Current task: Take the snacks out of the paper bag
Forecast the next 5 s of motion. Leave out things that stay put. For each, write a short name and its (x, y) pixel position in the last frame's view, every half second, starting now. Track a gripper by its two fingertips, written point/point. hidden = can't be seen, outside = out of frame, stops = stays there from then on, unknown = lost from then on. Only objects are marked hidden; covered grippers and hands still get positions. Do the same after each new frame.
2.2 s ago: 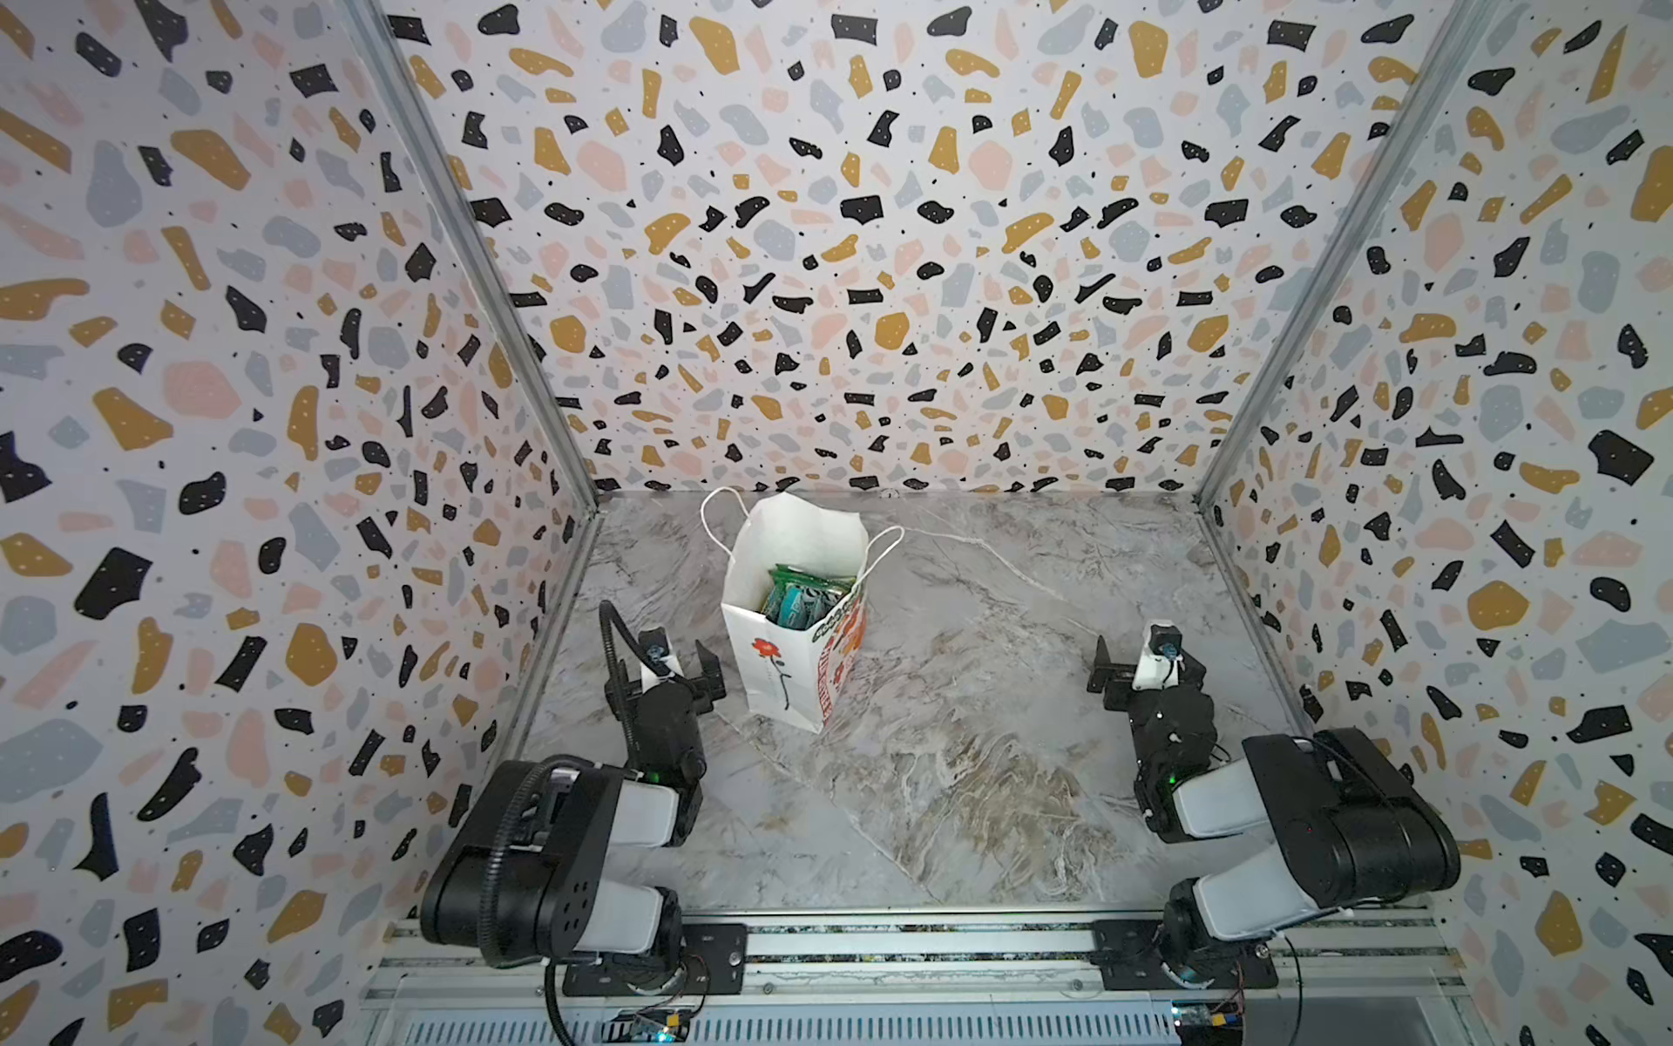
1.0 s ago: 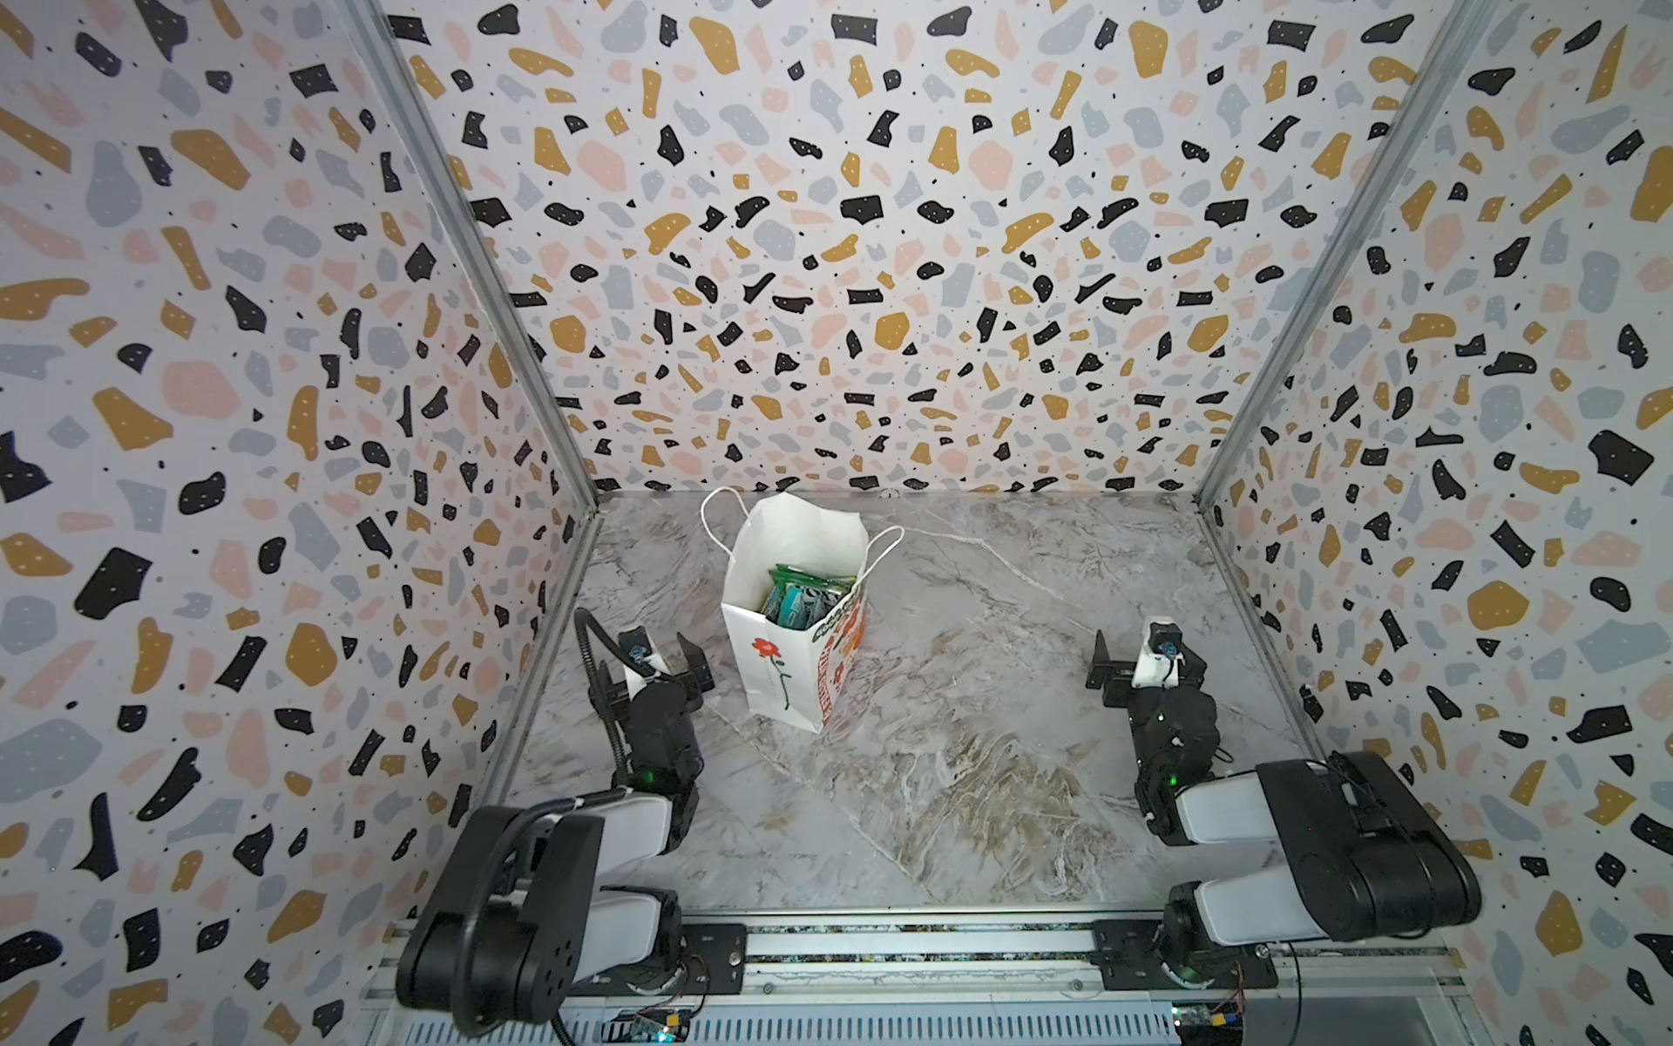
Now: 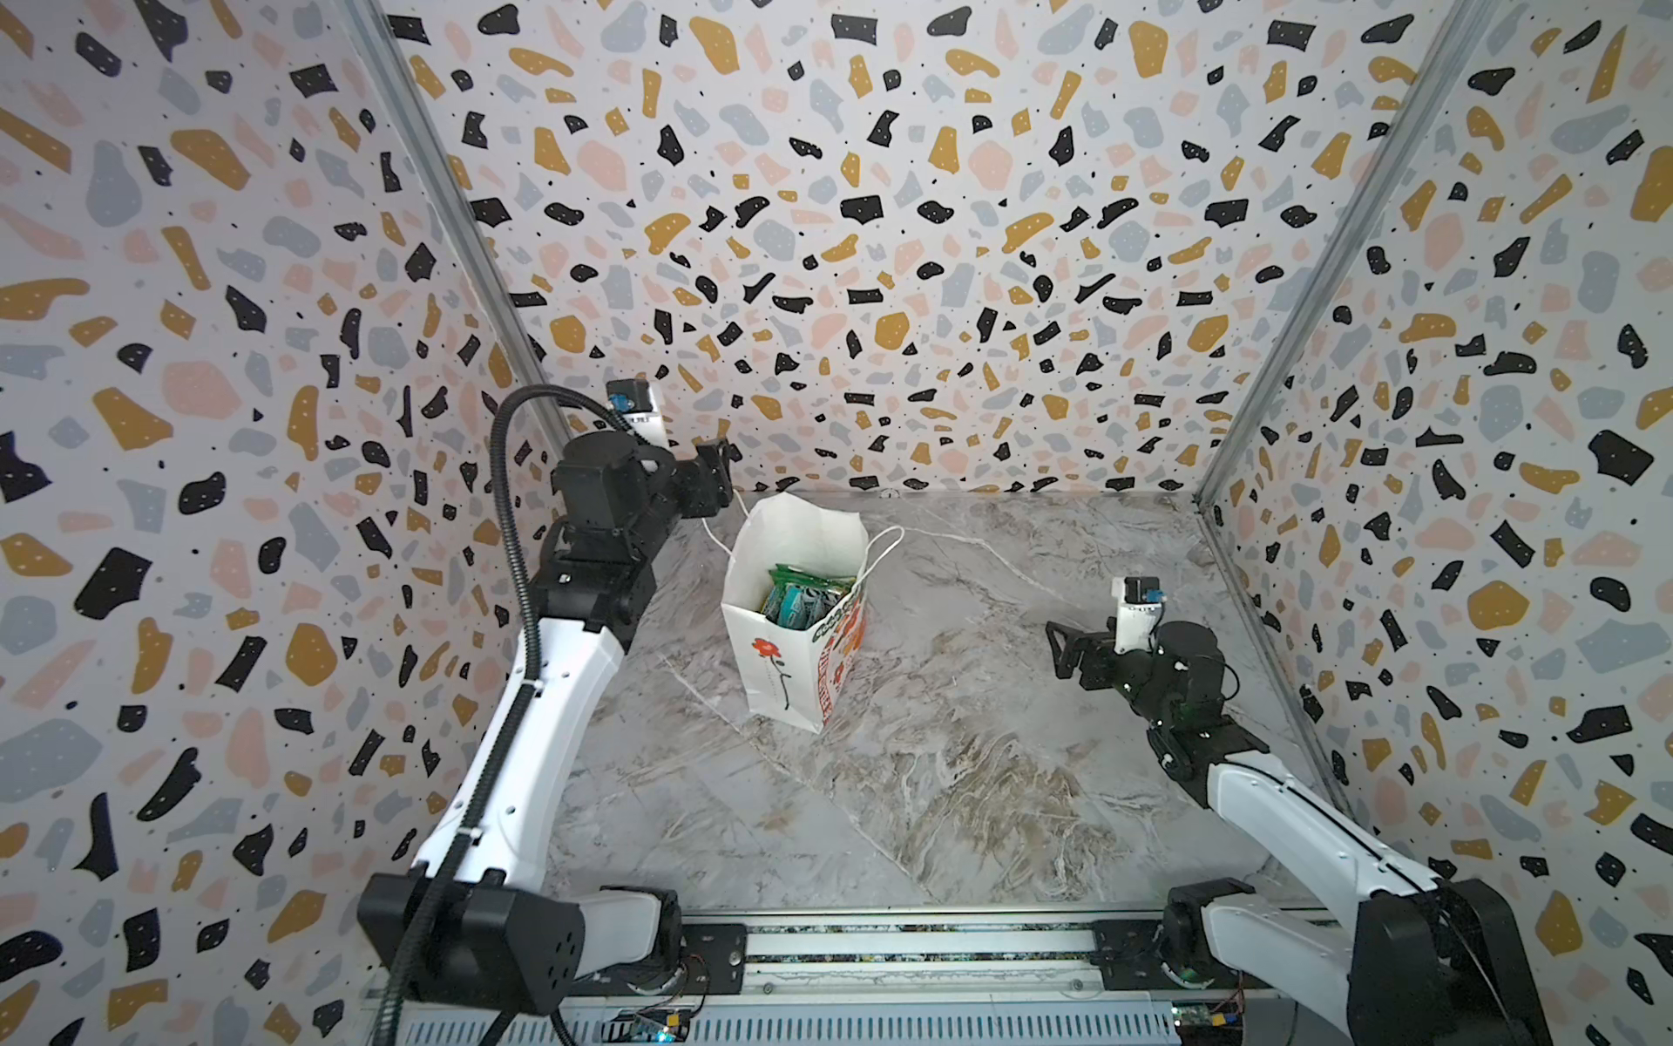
white paper bag: (797, 615) (797, 615) (797, 615) (817, 617) (849, 621) (875, 635) (879, 643) (889, 643) stops
green and yellow snack packet: (810, 594) (810, 594) (810, 594) (830, 602) (862, 616) (888, 630) (895, 638) (897, 638) hidden hidden (906, 636)
green and yellow snack packet: (800, 599) (800, 599) (800, 599) (818, 605) (847, 615) (873, 622) hidden hidden hidden hidden hidden
robot's left gripper: (670, 449)/(725, 444) (712, 469)/(741, 467) (732, 482)/(735, 482) (756, 484)/(757, 484) (861, 501)/(862, 501) (946, 532)/(947, 533) (987, 554)/(989, 555) (973, 546)/(974, 547) (959, 562)/(960, 563) (951, 570)/(952, 571) (953, 580)/(954, 581)
robot's right gripper: (1049, 624)/(1105, 619) (1046, 623)/(1101, 617) (1037, 627)/(1089, 620) (981, 646)/(1026, 633) (928, 669)/(963, 654) (912, 708)/(941, 696) (869, 731)/(896, 715) (909, 717)/(946, 699) (1003, 674)/(1062, 664) (1040, 627)/(1103, 618) (1012, 641)/(1051, 628)

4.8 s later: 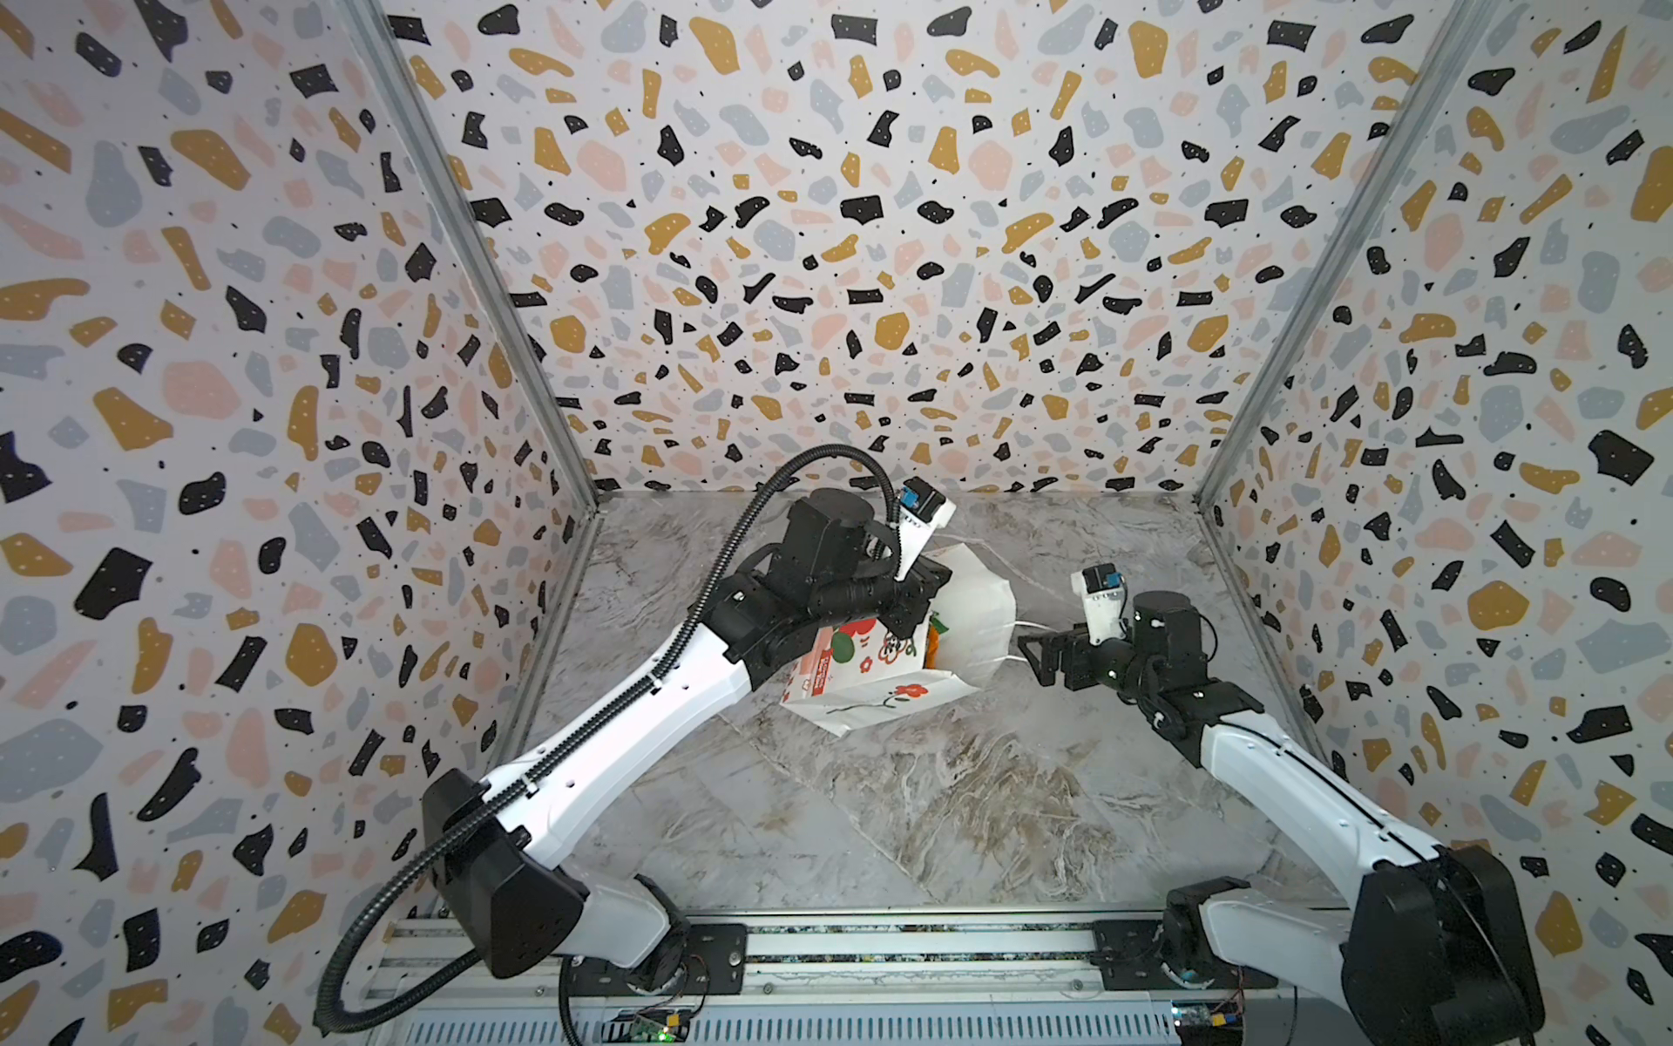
white paper bag: (897, 641) (890, 643) (884, 646) (886, 664) (896, 682) (891, 680) stops
robot's left gripper: (952, 578)/(953, 579) (952, 586)/(953, 587) (939, 581)/(940, 582) (929, 603)/(930, 604) stops
robot's right gripper: (1019, 639)/(1070, 627) (1009, 661)/(1019, 657) (957, 713)/(957, 713) (962, 741)/(993, 720) (983, 704)/(1021, 681) (929, 752)/(950, 719) (924, 718)/(943, 697) (929, 688)/(944, 673) (920, 672)/(933, 660) (907, 685)/(928, 661) (915, 686)/(933, 666)

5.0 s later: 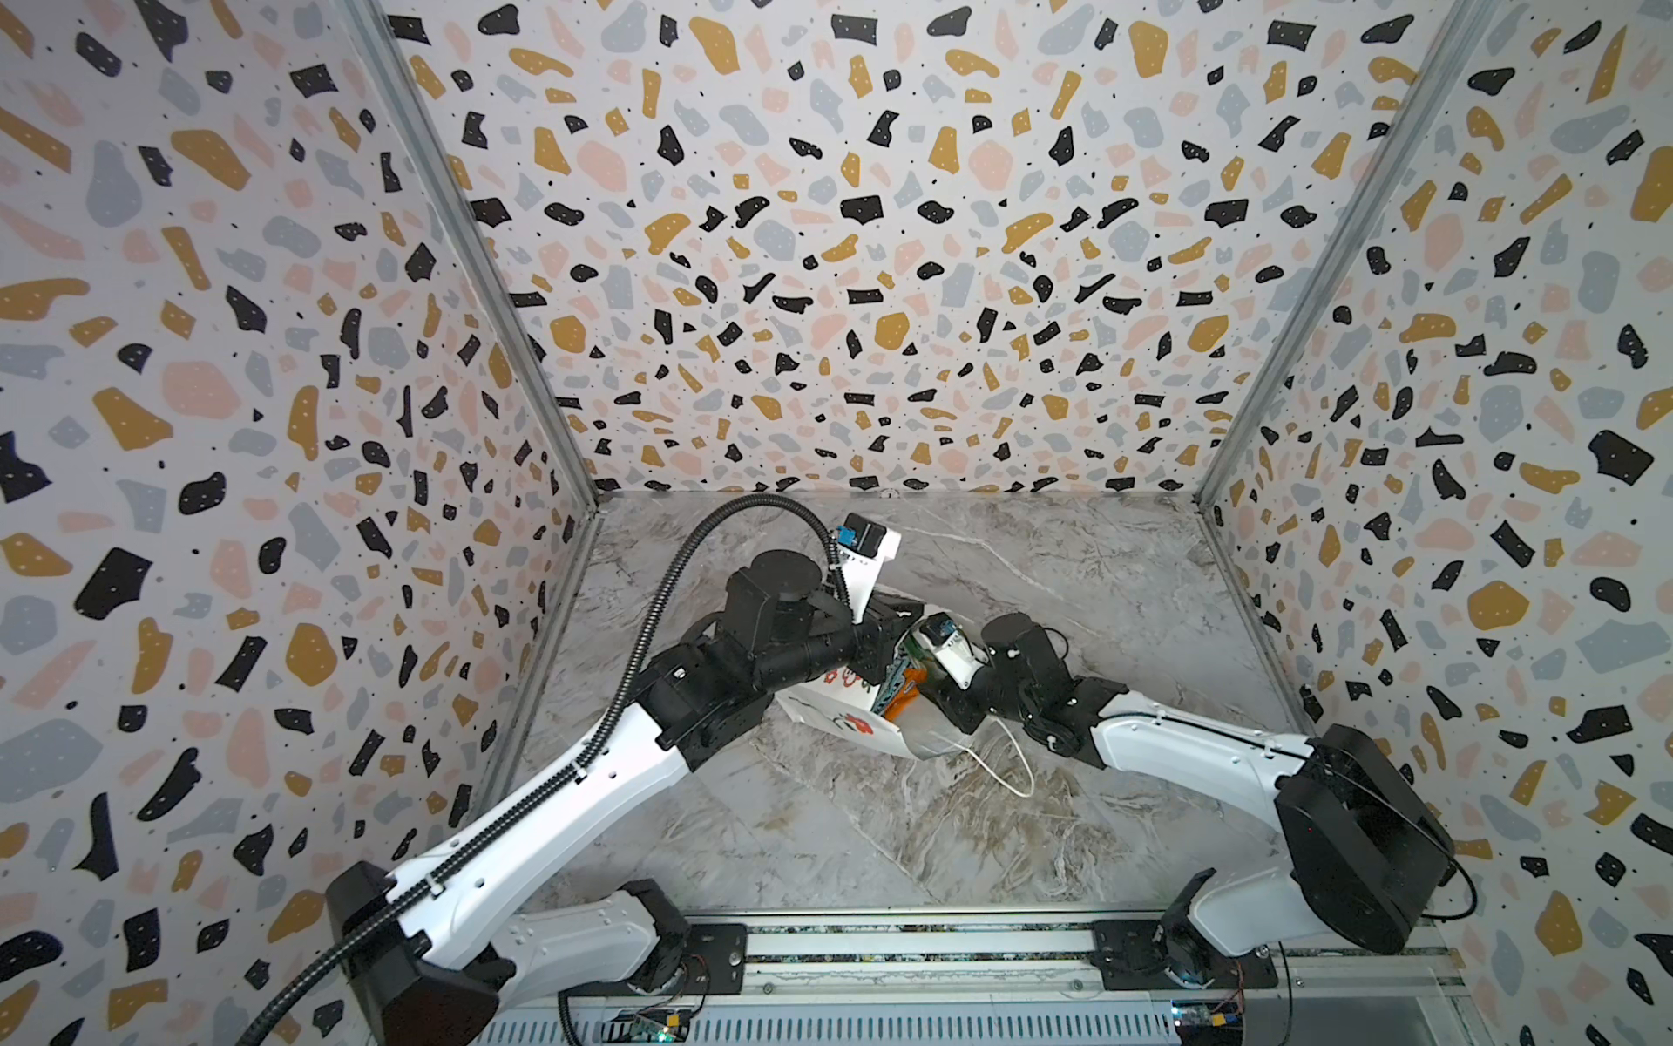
green and yellow snack packet: (894, 656) (894, 656) (891, 654) (891, 654) (890, 651) (906, 647) (943, 648) (1033, 615) (1047, 597) (1023, 589) (1027, 594)
robot's right gripper: (915, 686)/(933, 666) (915, 673)/(928, 660) (913, 665)/(926, 652) (911, 663)/(927, 646) (907, 648)/(908, 647) (925, 658)/(926, 658) (964, 675)/(965, 674) (1030, 627)/(1030, 627) (1079, 571)/(1080, 571) (1011, 565)/(1011, 565) (1030, 583)/(1031, 583)

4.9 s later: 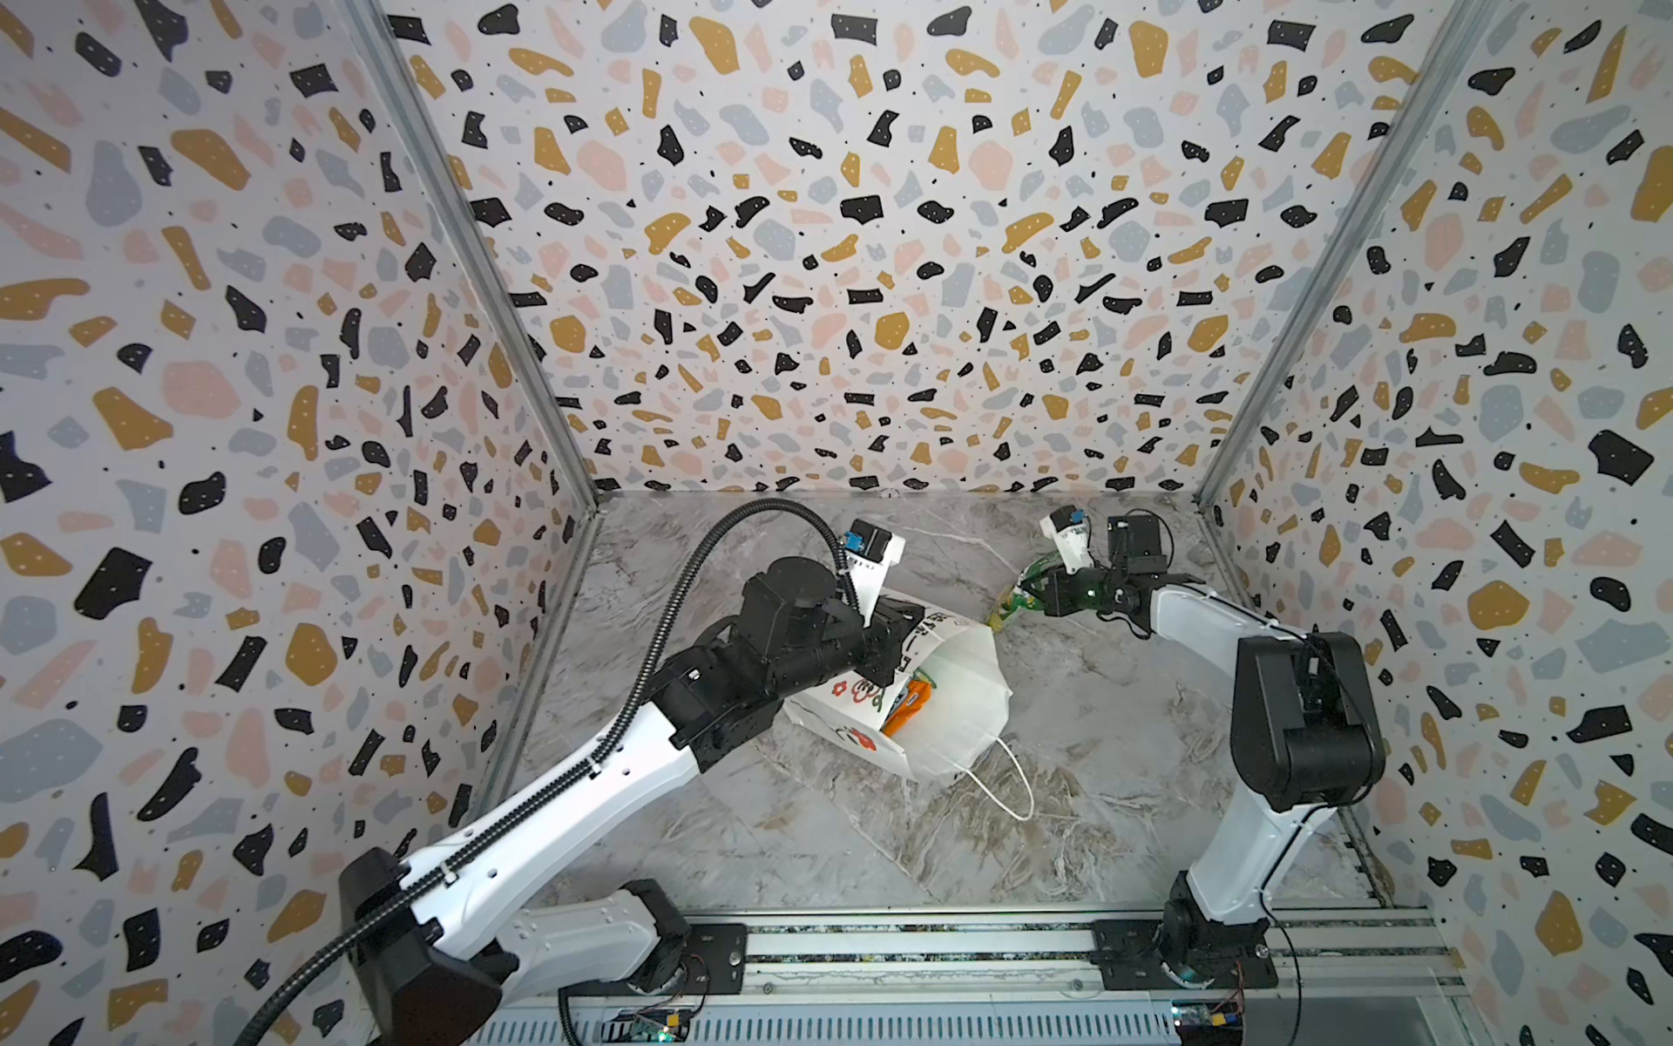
robot's right gripper: (1024, 581)/(1024, 581) (1048, 609)/(1063, 606) (1066, 585)/(1093, 582) (1001, 651)/(1016, 632) (940, 729)/(948, 700) (928, 733)/(944, 707) (921, 702)/(938, 681) (910, 702)/(924, 682) (909, 672)/(920, 660) (906, 665)/(915, 655) (892, 655)/(899, 647)

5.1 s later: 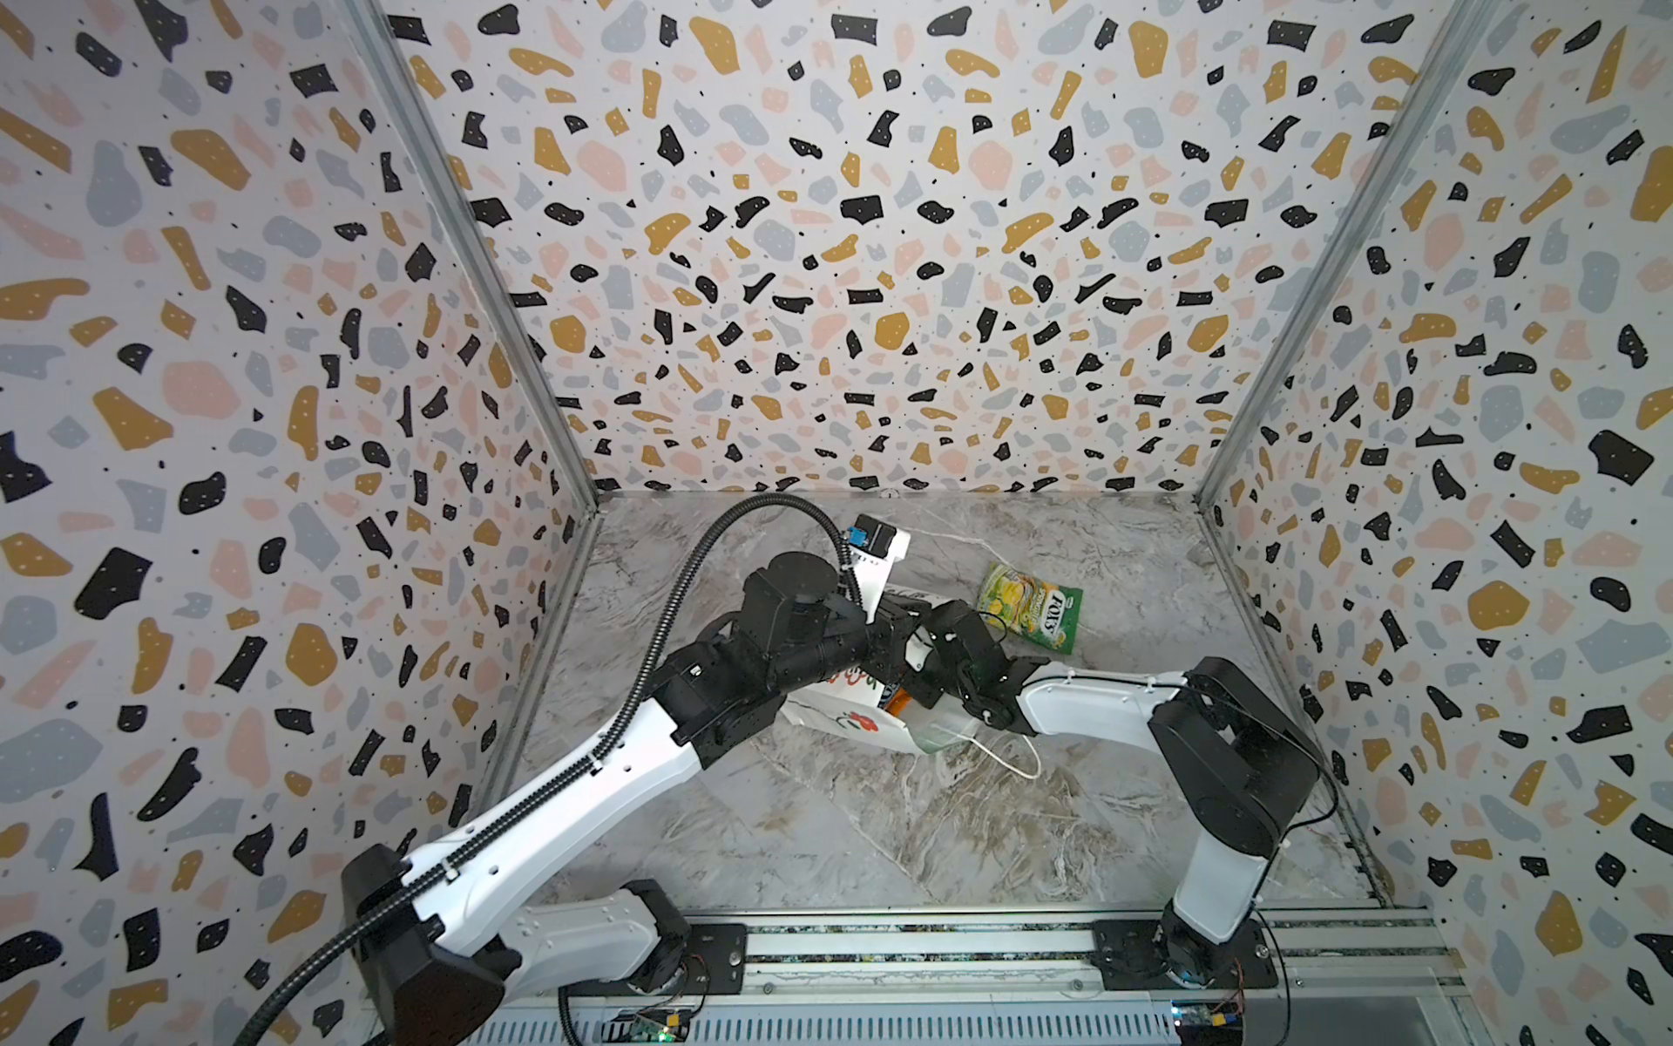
green and yellow snack packet: hidden (893, 666) (921, 659) (950, 651) (1001, 620) (1067, 594) (1063, 629) (1046, 676) (1033, 689) stops
robot's right gripper: (895, 652)/(895, 651) (917, 660)/(918, 659) (949, 678)/(949, 677) (979, 679)/(980, 679) (1040, 647)/(1041, 646) (1098, 617)/(1099, 617) (1085, 660)/(1086, 660) (1045, 682)/(1045, 682) (1020, 697)/(1021, 697) (1030, 704)/(1038, 705) (1043, 670)/(1073, 672)

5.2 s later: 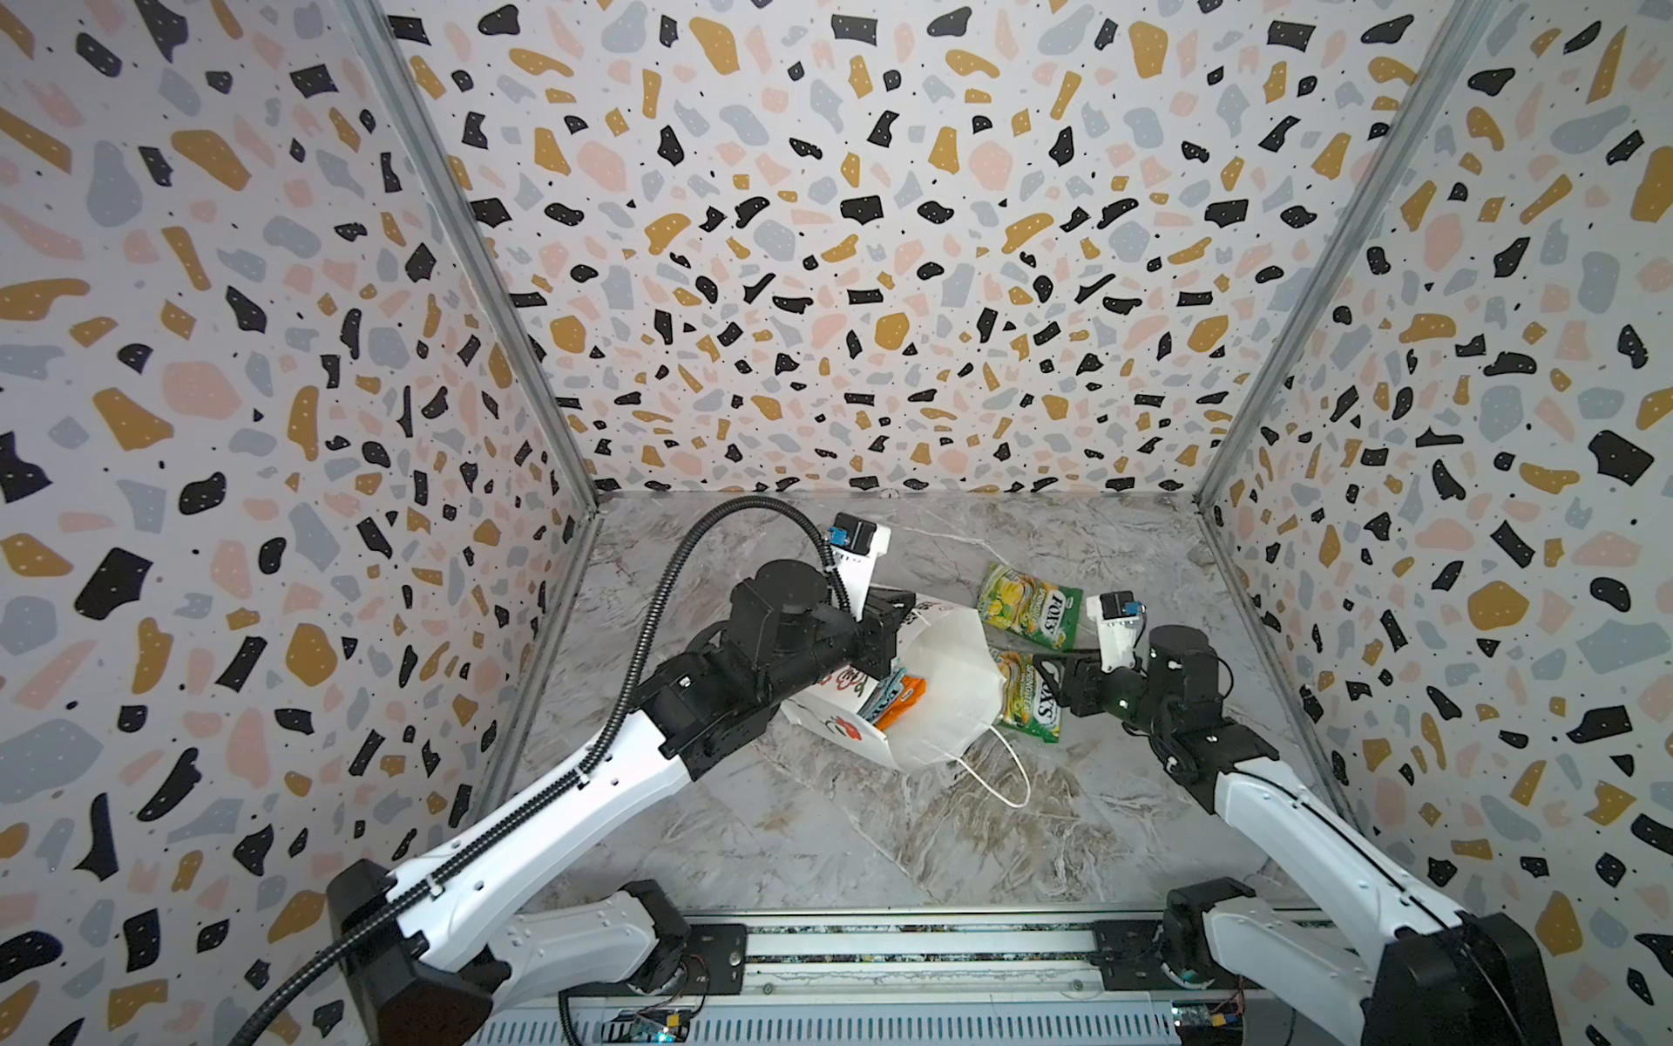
robot's left gripper: (914, 599)/(915, 600) (915, 600)/(917, 600) (921, 599)/(922, 600) (927, 612)/(929, 613) (932, 617)/(934, 618) (937, 622)/(939, 622) (938, 623)/(939, 624) (938, 624)/(939, 625) (939, 625)/(940, 626) (939, 626)/(940, 626) (922, 624)/(924, 624)
robot's right gripper: (1032, 658)/(1059, 654) (960, 720)/(972, 693) (914, 750)/(928, 727) (906, 737)/(920, 723) (878, 707)/(887, 704) (861, 697)/(868, 700) (878, 687)/(888, 693) (878, 673)/(889, 680) (881, 676)/(891, 682) (873, 675)/(885, 682) (875, 680)/(876, 680)

